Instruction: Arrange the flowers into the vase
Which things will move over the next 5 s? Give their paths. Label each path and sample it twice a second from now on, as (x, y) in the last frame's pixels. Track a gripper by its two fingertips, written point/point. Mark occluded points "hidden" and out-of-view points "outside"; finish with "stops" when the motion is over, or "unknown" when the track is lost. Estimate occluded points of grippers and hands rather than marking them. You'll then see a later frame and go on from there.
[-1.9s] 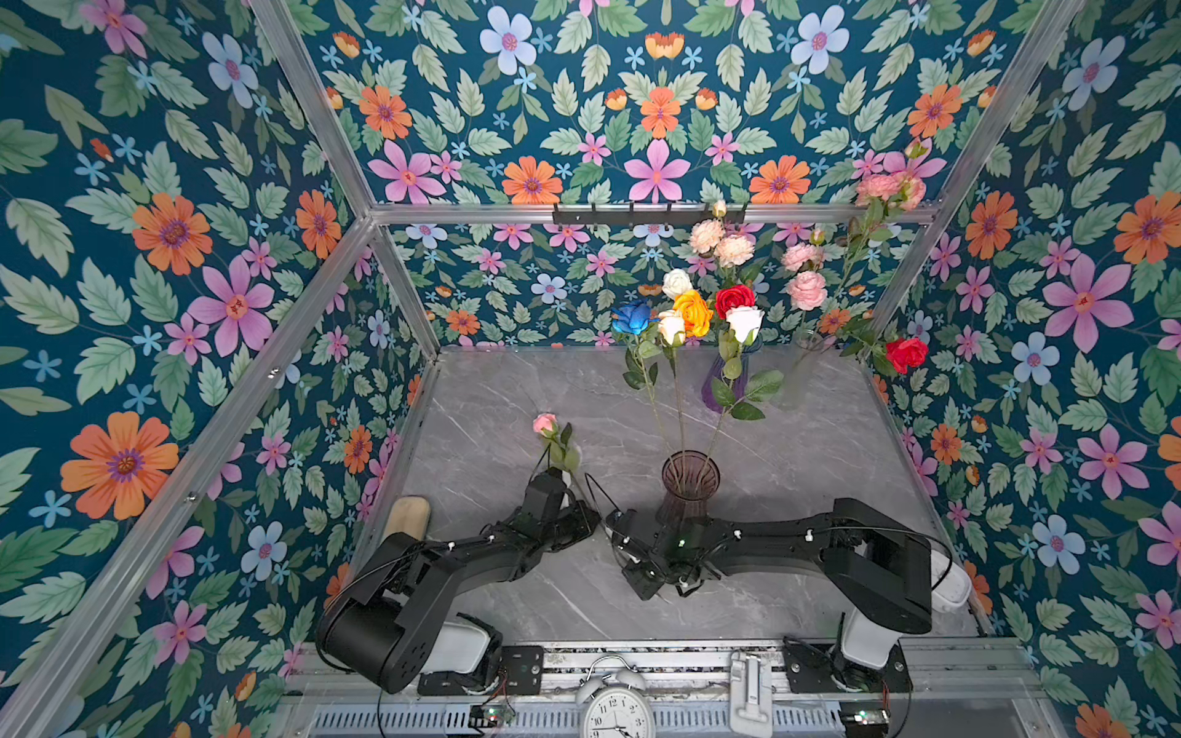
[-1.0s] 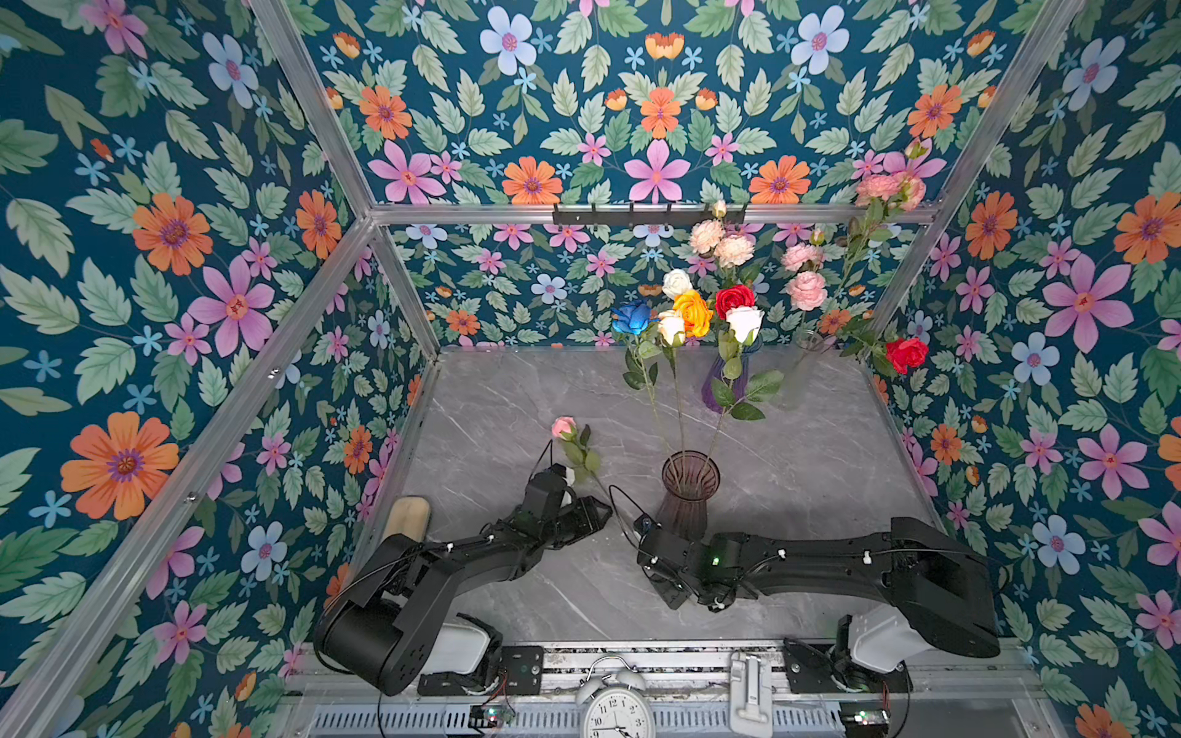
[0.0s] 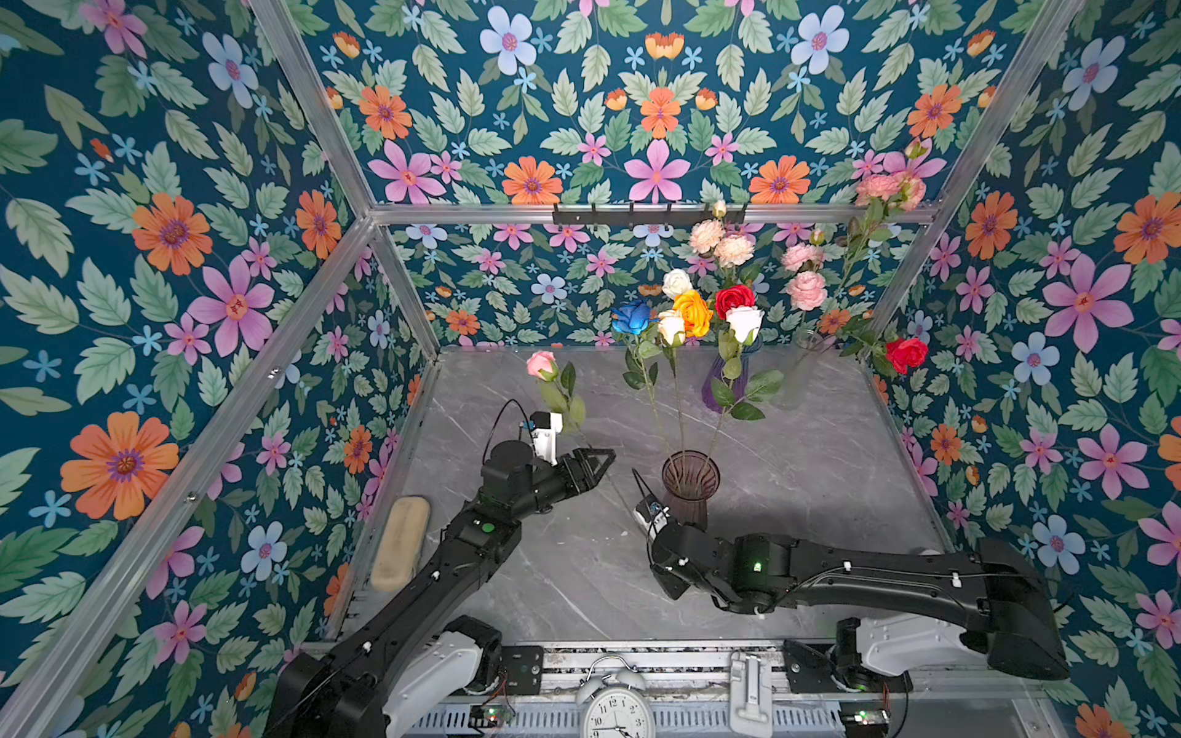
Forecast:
pink rose: (574, 421) (569, 430) (567, 435) (571, 424) (570, 415) (562, 398) (558, 370) (566, 346) (592, 334) (626, 334) (670, 342)
robot's left gripper: (598, 461)/(615, 455) (599, 472)/(613, 467) (605, 470)/(611, 468) (605, 460)/(609, 459) (603, 456)/(603, 456) (595, 442)/(595, 442) (599, 409)/(600, 409) (613, 386)/(613, 387) (636, 378)/(637, 378) (663, 392)/(663, 392) (679, 399)/(679, 400)
robot's right gripper: (657, 546)/(657, 545) (659, 543)/(660, 542) (657, 555)/(657, 555) (659, 558)/(660, 558) (654, 561)/(663, 551) (754, 540)/(768, 531) (784, 544)/(799, 541) (757, 553)/(779, 546) stops

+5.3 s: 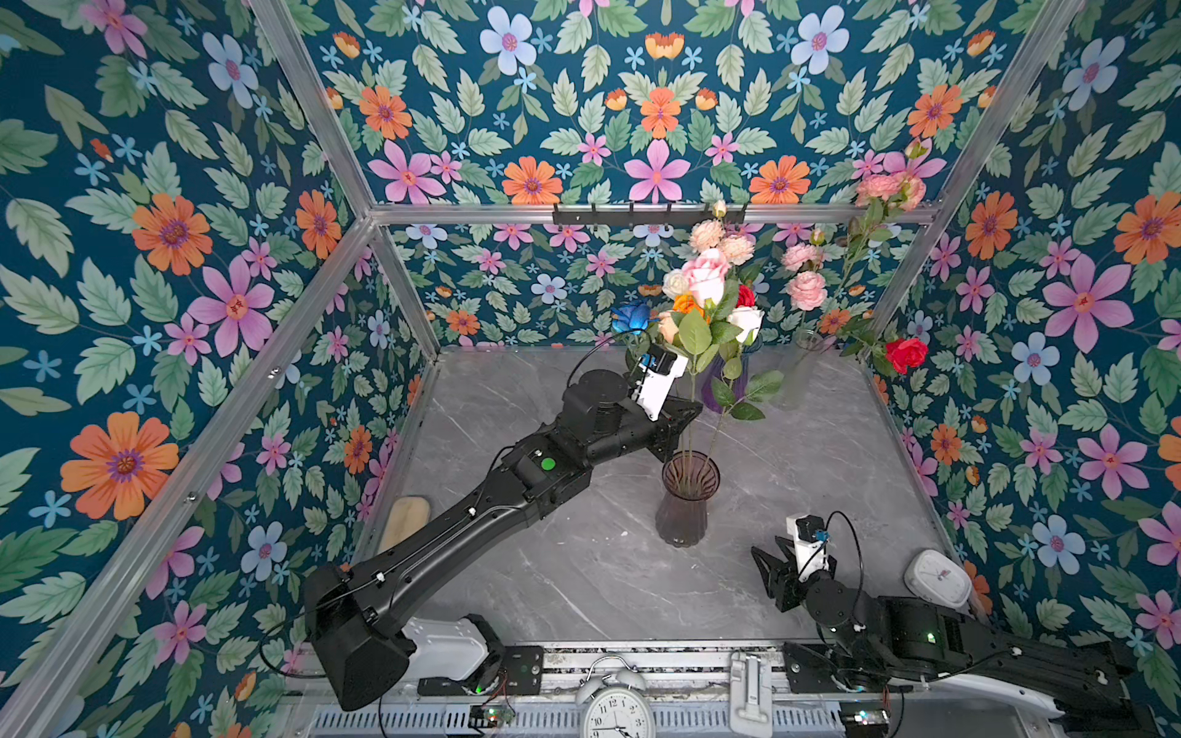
pink rose: (697, 347) (730, 362) (727, 380) (721, 380) (720, 387) (718, 387) (718, 387) (717, 386) (710, 381) (704, 372) (697, 357)
dark ribbed glass vase: (687, 498) (687, 498) (687, 498) (687, 498) (687, 498) (687, 498) (687, 498) (686, 497) (682, 492) (676, 480) (668, 457)
blue rose: (642, 365) (642, 365) (642, 365) (642, 365) (642, 365) (642, 365) (642, 365) (640, 365) (629, 365) (617, 360) (603, 345)
cream rose: (674, 369) (674, 369) (674, 369) (674, 369) (674, 369) (674, 369) (674, 369) (671, 368) (661, 365) (648, 357) (630, 341)
white rose: (736, 384) (736, 384) (736, 384) (736, 384) (740, 384) (740, 384) (740, 384) (739, 383) (736, 379) (733, 370) (730, 356)
robot's left gripper: (702, 407)/(703, 408) (714, 416)/(715, 416) (708, 441)/(709, 442) (703, 437)/(704, 437) (678, 427)/(703, 442) (661, 419)/(686, 433) (633, 452)/(655, 466) (609, 467)/(632, 480) (606, 467)/(629, 479) stops
robot's right gripper: (754, 550)/(777, 542) (754, 550)/(777, 542) (754, 550)/(777, 542) (754, 550)/(777, 542) (754, 550)/(777, 542) (753, 551)/(777, 542) (718, 554)/(753, 539) (686, 554)/(719, 544) (667, 546)/(708, 539) (663, 529)/(705, 526) (662, 511)/(699, 512)

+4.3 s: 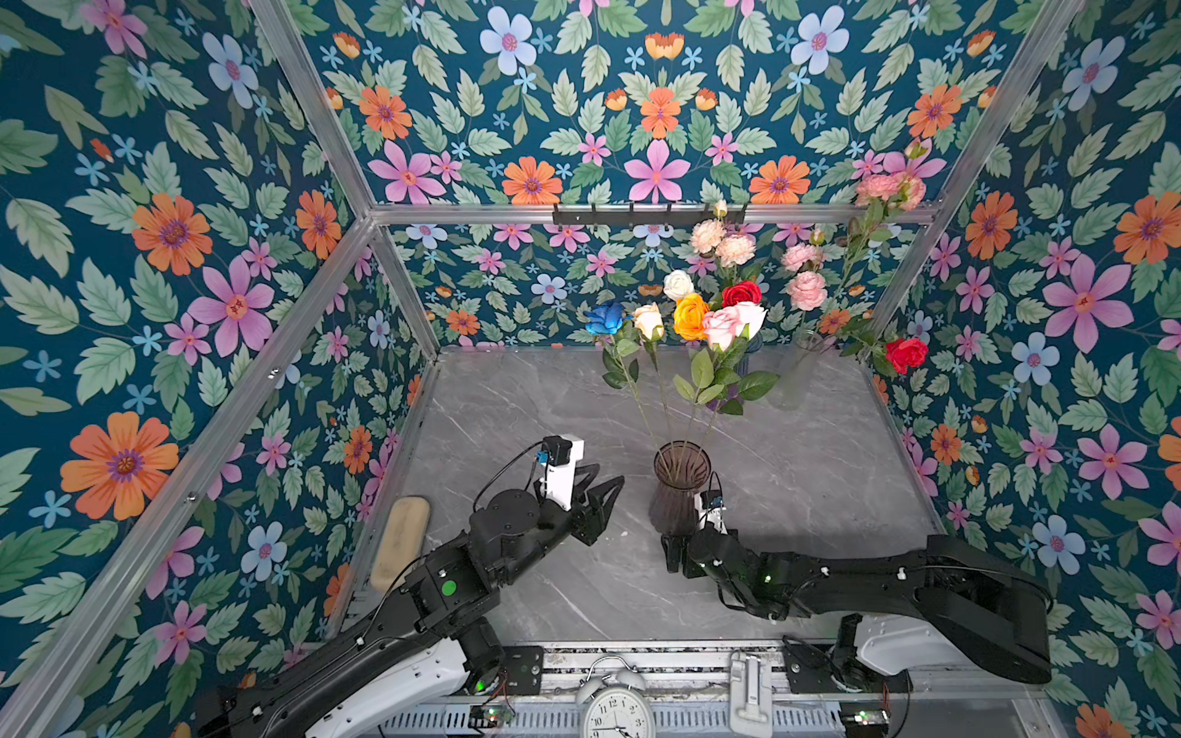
pink rose: (707, 378) (700, 363) (693, 348) (679, 336) (661, 330) (651, 326) stops
dark ribbed glass vase: (679, 489) (671, 466) (663, 444) (649, 426) (627, 418) (614, 410) stops
blue rose: (622, 365) (608, 351) (595, 337) (575, 325) (545, 321) (530, 320) stops
cream rose: (655, 363) (637, 347) (620, 331) (598, 318) (567, 312) (551, 310) stops
yellow-orange rose: (688, 358) (683, 349) (678, 341) (670, 332) (658, 325) (649, 322) stops
white rose: (734, 376) (731, 361) (727, 347) (713, 334) (691, 330) (678, 327) stops
robot's left gripper: (603, 469)/(625, 481) (601, 470)/(623, 481) (594, 471)/(616, 483) (579, 476)/(601, 487) (574, 477)/(598, 488) (567, 477)/(590, 488) (567, 476)/(591, 487) (598, 451)/(628, 465) (627, 385)/(653, 397) (590, 408)/(632, 422) (497, 461)/(549, 459)
robot's right gripper: (665, 536)/(707, 532) (664, 519)/(703, 519) (658, 486)/(694, 491) (637, 460)/(673, 463) (621, 455)/(657, 457) (605, 443)/(639, 445) (628, 452)/(666, 452) (672, 447)/(711, 443) (750, 512)/(789, 509) (801, 498)/(852, 503) (848, 481)/(897, 504)

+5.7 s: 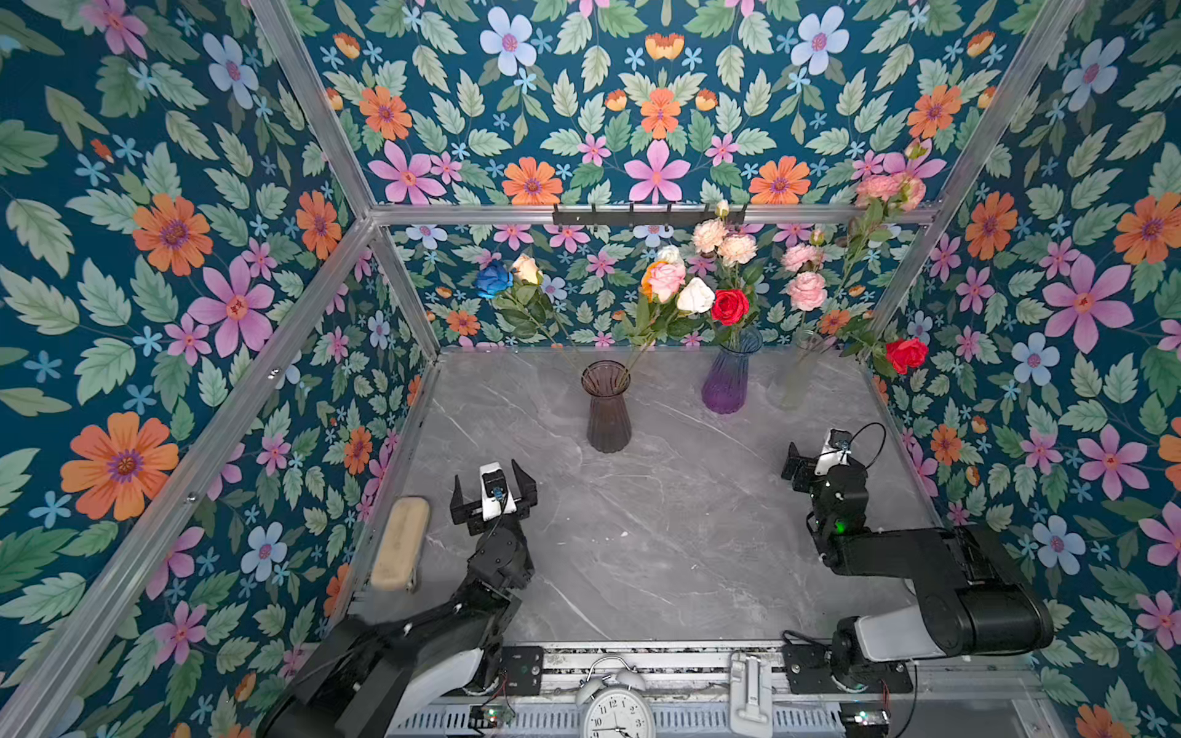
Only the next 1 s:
robot's left gripper: (458, 476)/(510, 463) (441, 461)/(488, 446) (456, 451)/(501, 442)

